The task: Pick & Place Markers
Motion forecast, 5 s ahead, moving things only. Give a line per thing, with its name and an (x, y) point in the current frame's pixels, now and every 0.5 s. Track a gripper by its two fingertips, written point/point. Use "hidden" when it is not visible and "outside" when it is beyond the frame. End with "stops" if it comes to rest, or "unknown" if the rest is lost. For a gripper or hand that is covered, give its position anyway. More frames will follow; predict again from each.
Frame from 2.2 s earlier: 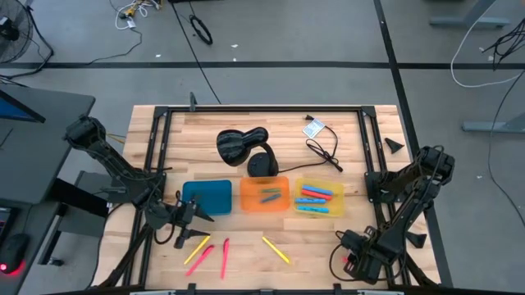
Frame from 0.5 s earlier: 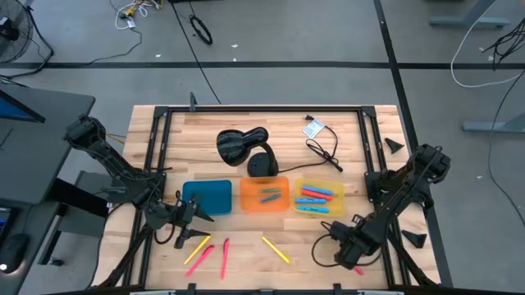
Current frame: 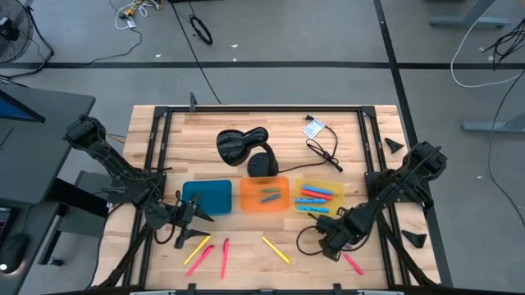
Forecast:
purple crayon: hidden (330, 238) (314, 221) (299, 204) (290, 194) hidden hidden (247, 200) stops
robot's right gripper: (331, 238)/(331, 237) (316, 234)/(317, 233) (306, 216)/(307, 215) (289, 192)/(289, 191) (270, 188)/(270, 187) (260, 190)/(260, 189) (259, 193)/(260, 189) (254, 195)/(256, 188) (268, 198)/(271, 191) (287, 214)/(290, 207) (319, 232)/(323, 225)

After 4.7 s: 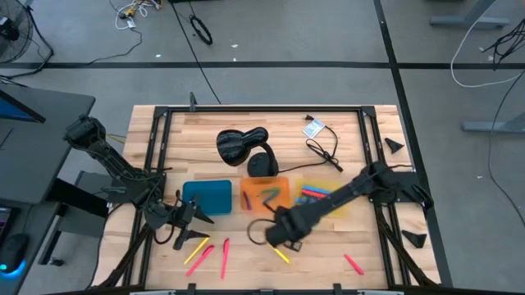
short pink marker: (354, 264) (354, 264) (354, 264) hidden hidden hidden hidden (349, 255) (345, 246) (328, 227) (302, 211)
robot's right gripper: (299, 223)/(301, 216) (333, 238)/(337, 232) (345, 248)/(351, 242) (346, 260)/(351, 254) (348, 263)/(353, 258) (348, 263)/(352, 258) (349, 262)/(350, 262) (344, 255)/(344, 254) (343, 247)/(343, 246) (323, 228)/(324, 227) (300, 205)/(300, 205)

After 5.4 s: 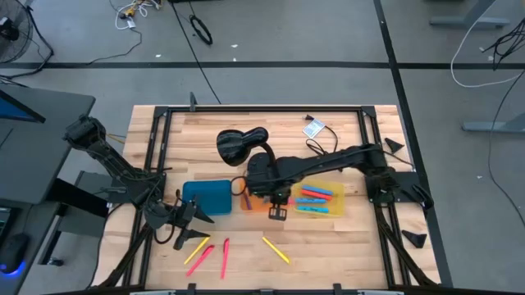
short pink marker: (282, 202) (278, 202) (274, 202) (270, 207) stops
robot's left gripper: (214, 223)/(210, 236) (214, 224)/(210, 237) (214, 224)/(209, 237) (213, 224)/(209, 237) (213, 224)/(209, 237) (215, 223)/(211, 236) (216, 215)/(214, 228) (219, 210)/(218, 222) (220, 208)/(219, 221) (221, 210)/(220, 223) (232, 219)/(229, 233)
robot's right gripper: (280, 200)/(280, 200) (266, 196)/(267, 196) (266, 197)/(266, 197) (268, 201)/(269, 193) (258, 208)/(257, 194) (283, 206)/(280, 191) (312, 193)/(309, 180) (320, 192)/(316, 178) (331, 186)/(327, 171) (327, 167)/(328, 154) (327, 167)/(328, 155)

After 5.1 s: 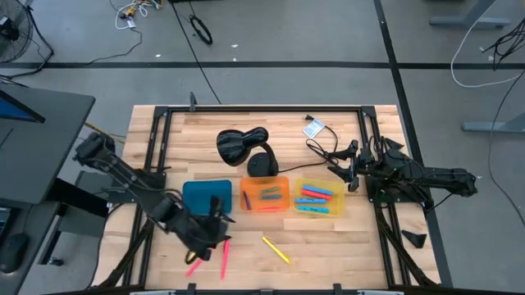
robot's left gripper: (235, 221)/(232, 236) (251, 226)/(247, 237) (268, 232)/(261, 243) (270, 234)/(263, 244) (272, 237)/(265, 247) (271, 239)/(264, 248) (268, 242)/(263, 250) (265, 247)/(264, 248) (262, 245)/(261, 246) (256, 246)/(255, 247) (245, 232)/(245, 233)

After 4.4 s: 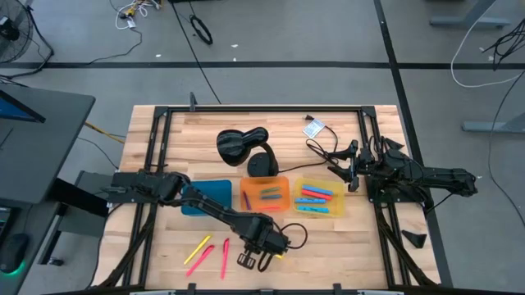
yellow pen: (268, 247) hidden hidden hidden (210, 197) (211, 195) (211, 194) stops
robot's left gripper: (256, 245)/(255, 246) (249, 236)/(248, 238) (236, 222)/(236, 224) (217, 212)/(216, 214) (200, 197)/(200, 198) (200, 189)/(199, 191) (202, 190)/(202, 191) (203, 189)/(202, 194) (203, 182)/(204, 194) (202, 187)/(203, 199) (203, 189)/(206, 199)

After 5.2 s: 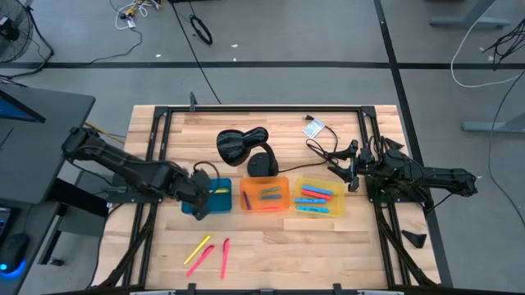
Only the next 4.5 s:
robot's left gripper: (201, 193)/(207, 202) (195, 200)/(204, 204) (197, 211)/(207, 212) (213, 229)/(224, 230) (218, 246)/(227, 247) (222, 257)/(231, 257) (222, 258)/(230, 259) (223, 259)/(231, 260) (224, 259)/(228, 260) (221, 255)/(223, 256)

